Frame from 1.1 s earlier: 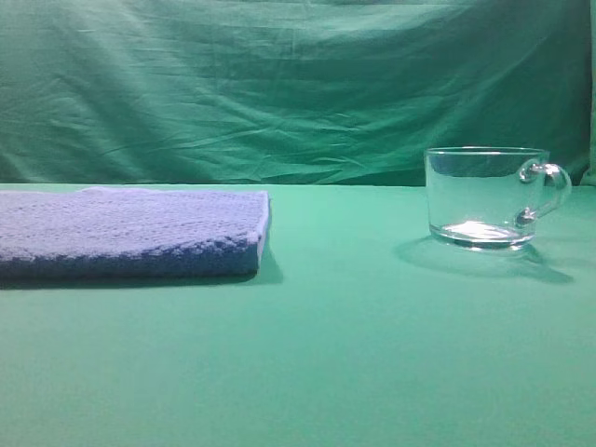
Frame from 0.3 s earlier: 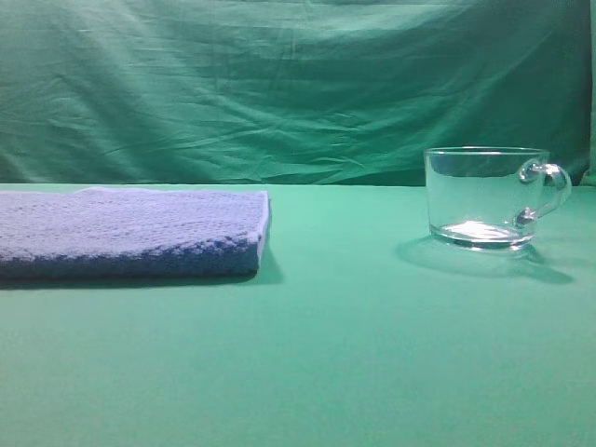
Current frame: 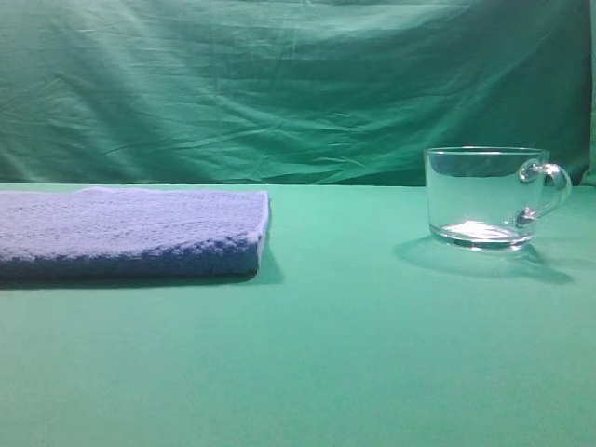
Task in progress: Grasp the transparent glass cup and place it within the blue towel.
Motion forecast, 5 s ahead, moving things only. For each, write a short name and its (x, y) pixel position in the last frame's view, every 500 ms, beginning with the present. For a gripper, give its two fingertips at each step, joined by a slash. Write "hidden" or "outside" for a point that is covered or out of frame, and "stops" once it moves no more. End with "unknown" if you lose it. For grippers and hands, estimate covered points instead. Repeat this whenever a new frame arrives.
transparent glass cup: (491, 197) (491, 197) (491, 197) (491, 197) (491, 197) (482, 190) (441, 155) (399, 120) (254, 143) (104, 168) (38, 180)
black robot gripper: outside outside outside outside outside (550, 109)/(574, 119) (496, 112)/(518, 118) (443, 114)/(462, 116) (293, 142)/(314, 141) (139, 171)/(161, 167) outside

